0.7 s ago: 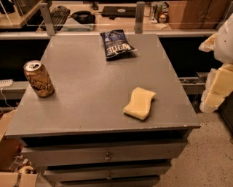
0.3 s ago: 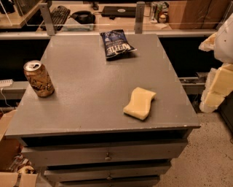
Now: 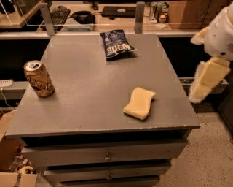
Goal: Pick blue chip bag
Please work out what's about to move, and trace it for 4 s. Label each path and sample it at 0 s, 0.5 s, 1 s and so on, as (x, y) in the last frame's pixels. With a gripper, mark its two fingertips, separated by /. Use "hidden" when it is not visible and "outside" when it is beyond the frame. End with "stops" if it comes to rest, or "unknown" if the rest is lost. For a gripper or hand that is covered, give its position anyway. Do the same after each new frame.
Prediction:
blue chip bag: (116, 45) (116, 45) (116, 45) (116, 45) (116, 43) (116, 40) (114, 37) (110, 34) (107, 31)
robot gripper: (193, 100)/(192, 41) (164, 81)/(166, 30) (131, 61)/(141, 24) (118, 57)/(131, 29) (115, 54)/(127, 32) (116, 52)/(126, 35) (115, 48)/(123, 34) (114, 42)/(119, 30) (112, 36)/(115, 26)

